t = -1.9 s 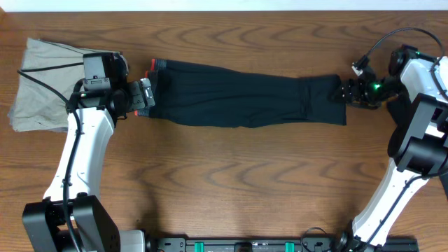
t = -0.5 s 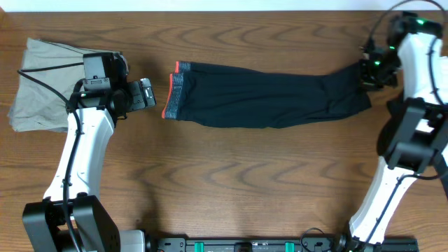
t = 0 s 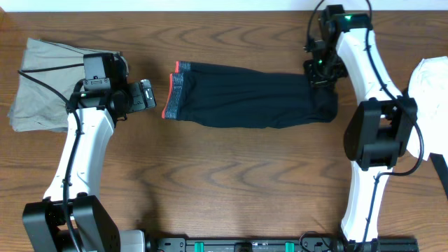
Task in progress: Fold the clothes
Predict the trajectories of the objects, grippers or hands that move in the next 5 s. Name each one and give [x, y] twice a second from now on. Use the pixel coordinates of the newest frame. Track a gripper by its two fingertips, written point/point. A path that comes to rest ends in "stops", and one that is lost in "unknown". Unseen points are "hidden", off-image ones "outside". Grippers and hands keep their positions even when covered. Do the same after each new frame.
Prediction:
robot's right gripper: [312, 87]/[314, 87] [299, 101]/[307, 99] [289, 91]/[300, 90] [305, 77]/[306, 77] [302, 80]/[302, 80] [301, 76]/[301, 76] [309, 88]/[309, 88] [303, 119]/[303, 119] [306, 81]/[307, 81] [300, 80]/[300, 80] [293, 85]/[293, 85]

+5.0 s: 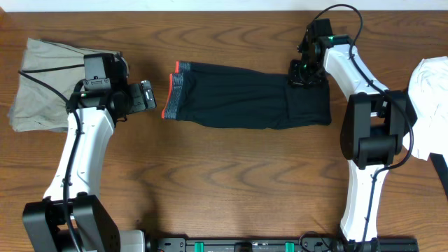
robot's left gripper: [118, 105]/[151, 96] [119, 105]/[151, 96] [119, 105]/[151, 97] [119, 105]/[151, 97] [139, 106]/[167, 99] [149, 105]/[175, 98] [153, 107]/[178, 100] [161, 107]/[183, 101] [177, 111]/[186, 109] [175, 110]/[181, 109] [154, 115]/[179, 109]
robot's right gripper: [293, 85]/[293, 85] [312, 49]/[327, 52] [291, 97]/[301, 99] [290, 112]/[297, 114] [298, 69]/[326, 74] [298, 77]/[326, 83] [298, 77]/[326, 83] [298, 77]/[326, 83] [298, 77]/[326, 83] [301, 77]/[330, 82] [306, 78]/[338, 83]

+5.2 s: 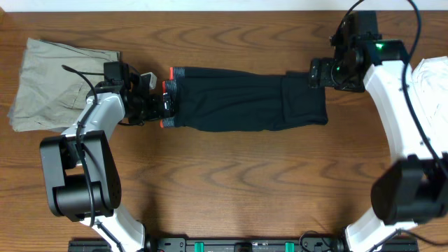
black leggings with red-trimmed waistband: [242, 100] [242, 100] [242, 100] [250, 99] [265, 97] [250, 99] [243, 99] stops
robot's right gripper: [310, 80]/[340, 84] [316, 96]/[340, 99] [307, 98]/[321, 100] [315, 103]/[315, 103] [331, 85]/[331, 85] [284, 87]/[288, 86] [260, 102]/[272, 97] [272, 72]/[279, 72] [272, 80]/[272, 80] [265, 79]/[265, 79] [279, 68]/[281, 68]

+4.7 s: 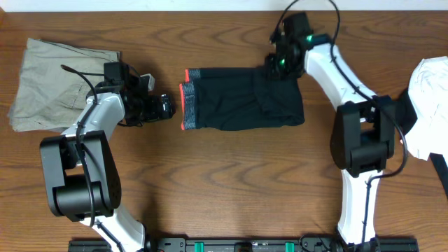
black leggings with red-trimmed waistband: [242, 99] [242, 99] [242, 99] [242, 99] [242, 99] [242, 99] [242, 99] [247, 98] [239, 100] [211, 104] [199, 107]
robot's left gripper: [148, 117]/[174, 111] [148, 117]/[174, 111] [148, 117]/[174, 111] [158, 117]/[182, 112] [160, 110]/[183, 105] [169, 113]/[191, 104] [183, 112]/[205, 101] [197, 108]/[200, 107] [183, 114]/[183, 114] [147, 121]/[148, 121] [156, 108]/[157, 108]
robot's right gripper: [269, 72]/[269, 72] [272, 89]/[273, 89] [267, 124]/[267, 124] [268, 81]/[284, 81] [270, 82]/[289, 81] [271, 82]/[289, 82] [272, 83]/[289, 83] [273, 85]/[289, 84] [274, 87]/[291, 86] [274, 86]/[290, 85] [269, 77]/[283, 76]

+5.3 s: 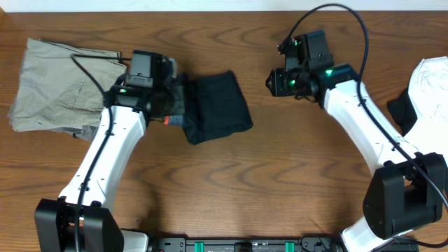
black leggings with red-trimmed waistband: [206, 106] [212, 105] [218, 104] [218, 104] [218, 104] [219, 104] [219, 104] [219, 104] [219, 104] [219, 104] [223, 102]
robot's left gripper: [181, 101]/[182, 101] [203, 89]/[204, 89] [205, 92]/[210, 92] [217, 102]/[232, 104] [213, 89]/[241, 95] [116, 93]/[149, 78] [91, 119]/[119, 95] stops
robot's right gripper: [266, 84]/[277, 83] [248, 101]/[257, 100] [250, 103]/[259, 103] [259, 101]/[270, 102] [274, 94]/[285, 96] [242, 76]/[258, 73] [197, 86]/[213, 76] [198, 85]/[212, 74] [199, 97]/[211, 88] [210, 89]/[210, 89] [219, 80]/[219, 80]

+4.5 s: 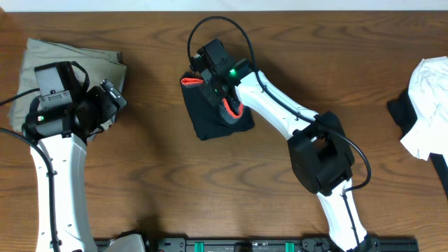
black leggings with red-trimmed waistband: [219, 104] [223, 102] [226, 100] [229, 98] [231, 98] [231, 98] [232, 100] [234, 104] [236, 108] stops
robot's right gripper: [210, 89]/[210, 89] [219, 80]/[219, 80] [233, 81]/[236, 80] [261, 89]/[267, 86] [259, 94]/[271, 91] [247, 116]/[262, 112] [248, 117]/[251, 116] [259, 132]/[260, 132] [286, 132]/[286, 132] [253, 105]/[253, 105] [262, 140]/[262, 140]

